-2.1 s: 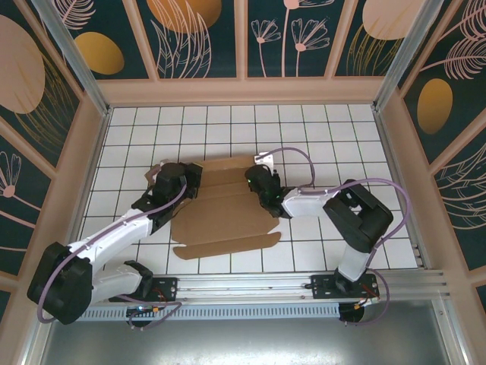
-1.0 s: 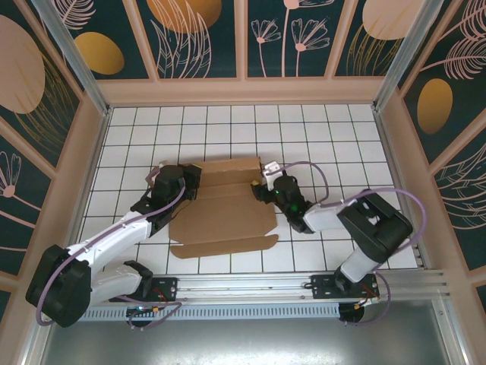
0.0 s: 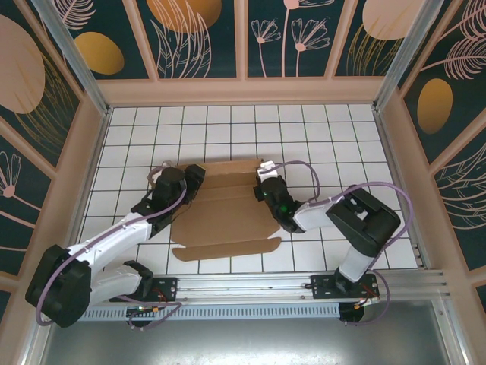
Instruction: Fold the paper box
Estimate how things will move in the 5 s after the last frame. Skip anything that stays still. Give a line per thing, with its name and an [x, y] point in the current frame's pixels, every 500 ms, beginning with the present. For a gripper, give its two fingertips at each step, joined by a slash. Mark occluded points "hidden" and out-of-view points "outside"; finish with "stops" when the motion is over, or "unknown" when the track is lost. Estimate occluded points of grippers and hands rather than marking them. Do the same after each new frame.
brown cardboard box: [222, 208] [231, 212] [235, 215] [235, 215] [234, 216] [234, 217] [233, 217] [233, 216] [233, 214] stops
robot's left gripper: [198, 178]/[201, 170] [183, 187]/[193, 181] [148, 175]/[164, 169] [187, 182]/[202, 176] [186, 183]/[197, 177] [193, 184]/[199, 180] [195, 180]/[197, 179] [177, 187]/[185, 181] [177, 194]/[180, 192] [175, 200]/[182, 195] [177, 204]/[191, 195]
robot's right gripper: [262, 174]/[264, 174] [273, 177]/[275, 177] [278, 179]/[279, 179] [278, 180]/[279, 179] [275, 180]/[277, 180] [273, 181]/[275, 180] [272, 181]/[274, 180] [277, 180]/[278, 180] [278, 180]/[279, 180] [276, 179]/[277, 179] [274, 179]/[275, 178]

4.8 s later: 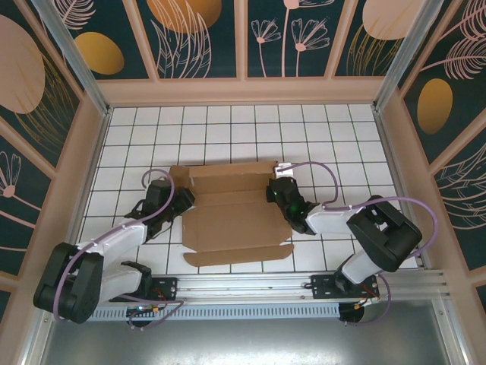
brown cardboard box: [232, 212] [231, 210] [230, 209] [229, 207] [227, 205] [225, 203] [224, 204] [225, 202] [225, 203] [227, 205] [229, 207]
robot's left gripper: [178, 203]/[189, 195] [176, 201]/[189, 192] [185, 194]/[198, 185] [184, 191]/[197, 183] [178, 195]/[192, 186] [173, 192]/[182, 186] [164, 191]/[171, 187] [170, 191]/[173, 190] [157, 183]/[163, 180] [179, 183]/[179, 183] [174, 181]/[178, 179]

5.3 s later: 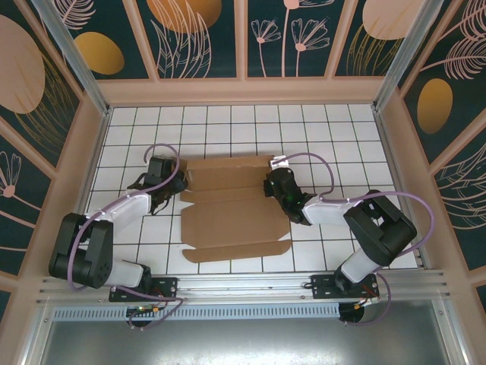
brown cardboard box: [229, 207] [229, 207] [230, 206] [231, 206] [233, 206] [234, 205] [234, 205] [237, 204] [239, 203] [237, 200] [236, 199]
robot's left gripper: [170, 184]/[181, 179] [179, 196]/[188, 191] [189, 188]/[196, 184] [196, 192]/[203, 187] [182, 179]/[190, 174] [144, 169]/[155, 162] [145, 180]/[153, 172] [176, 190]/[182, 183] [190, 191]/[197, 187] [189, 185]/[200, 182] [188, 182]/[203, 181]

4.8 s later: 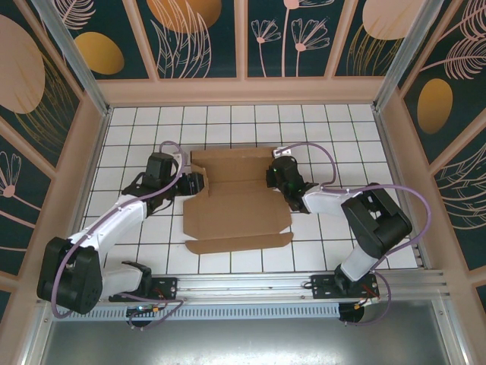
brown cardboard box: [236, 199] [236, 200] [237, 202] [238, 202] [234, 203] [230, 205] [226, 206] [234, 204] [239, 202] [241, 204] [242, 206]
robot's left gripper: [189, 181]/[202, 180] [187, 179]/[203, 179] [186, 172]/[201, 173] [190, 176]/[202, 178] [189, 175]/[194, 175] [188, 172]/[190, 172] [185, 172]/[188, 172] [180, 178]/[195, 175] [175, 179]/[189, 176] [145, 165]/[156, 161] [176, 171]/[187, 170]
robot's right gripper: [274, 167]/[276, 167] [274, 168]/[275, 167] [274, 169]/[275, 168] [274, 169]/[276, 169] [274, 170]/[275, 170] [273, 175]/[274, 175] [272, 178]/[274, 178] [280, 178]/[282, 178] [289, 175]/[290, 175] [285, 178]/[286, 178] [284, 176]/[286, 176]

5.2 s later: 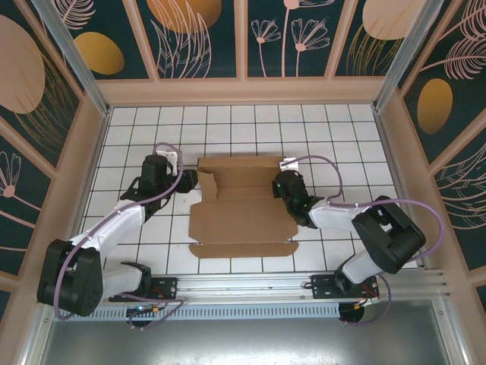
brown cardboard box: [242, 207] [243, 207] [240, 205] [234, 202] [232, 202] [237, 204] [238, 205] [236, 203] [235, 203] [243, 203] [245, 201]
robot's left gripper: [183, 174]/[194, 173] [188, 182]/[199, 183] [191, 183]/[204, 185] [191, 173]/[197, 174] [182, 172]/[197, 174] [198, 162]/[210, 169] [201, 162]/[202, 163] [197, 159]/[199, 160] [194, 159]/[198, 159] [198, 171]/[208, 173] [199, 164]/[208, 166]

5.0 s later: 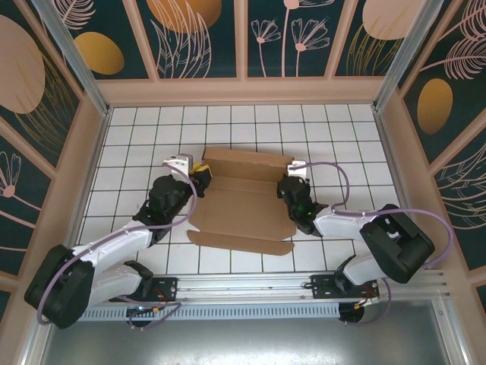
brown cardboard box: [245, 201] [243, 202] [242, 204] [242, 203] [242, 203] [243, 203] [245, 203] [245, 201] [245, 174] [239, 167] [238, 167]
robot's left gripper: [199, 164]/[208, 166] [195, 151]/[212, 152] [195, 161]/[205, 160] [195, 161]/[205, 159] [196, 160]/[207, 158] [198, 160]/[208, 158] [189, 161]/[204, 157] [184, 160]/[194, 159] [169, 157]/[181, 156] [152, 150]/[168, 147] [159, 161]/[176, 160]
robot's right gripper: [290, 174]/[291, 174] [289, 175]/[291, 175] [286, 177]/[288, 177] [272, 172]/[293, 167] [282, 162]/[293, 162] [284, 163]/[296, 164] [288, 154]/[288, 154] [284, 158]/[284, 158] [297, 147]/[297, 147] [268, 207]/[273, 207] [269, 155]/[285, 151]

